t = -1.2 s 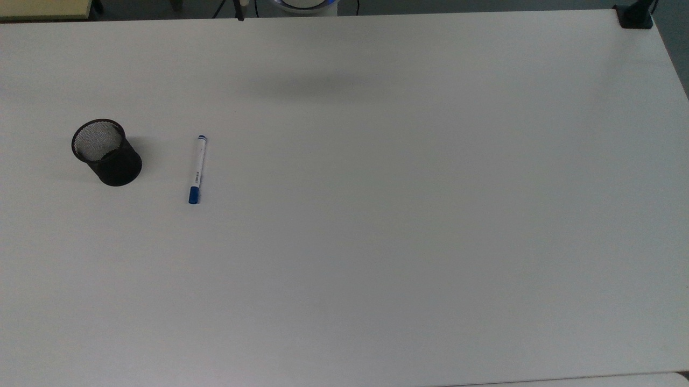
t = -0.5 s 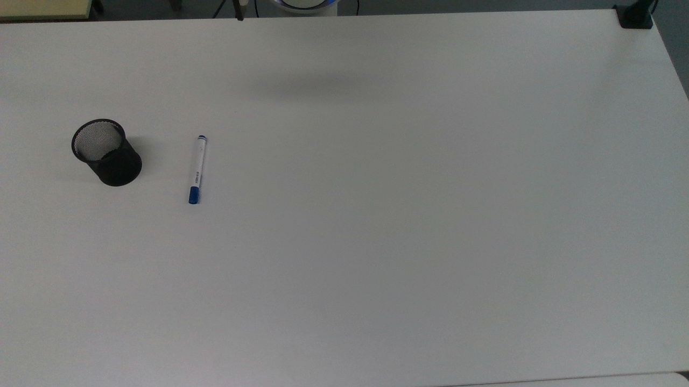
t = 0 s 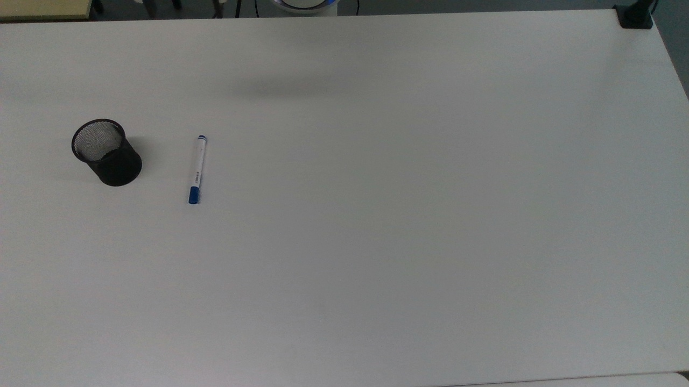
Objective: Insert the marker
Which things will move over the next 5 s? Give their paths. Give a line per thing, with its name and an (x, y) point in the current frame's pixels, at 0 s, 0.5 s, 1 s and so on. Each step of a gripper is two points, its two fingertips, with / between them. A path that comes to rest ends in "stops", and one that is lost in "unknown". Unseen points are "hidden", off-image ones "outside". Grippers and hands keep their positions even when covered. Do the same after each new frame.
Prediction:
white marker with blue cap: (198, 170) (198, 170) (198, 170) (198, 170) (197, 171) (174, 158) (110, 119) (78, 115) (79, 136) (94, 152) (101, 153)
gripper: (153, 17)/(214, 17) (141, 100)/(198, 100) (143, 158)/(195, 163) (164, 187)/(200, 191) (183, 193)/(196, 195) (172, 192)/(180, 194) (93, 130)/(103, 133) (55, 130)/(65, 132) (54, 148)/(63, 151) (76, 167)/(85, 170) (70, 163)/(92, 169)

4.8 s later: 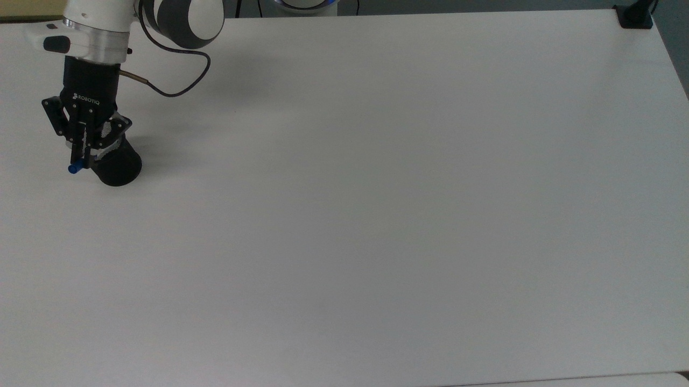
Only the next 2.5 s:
gripper: (77, 166)/(87, 169) (53, 153)/(95, 167) (49, 115)/(104, 122) (101, 42)/(154, 39) (159, 40)/(217, 47) (157, 50)/(217, 58)

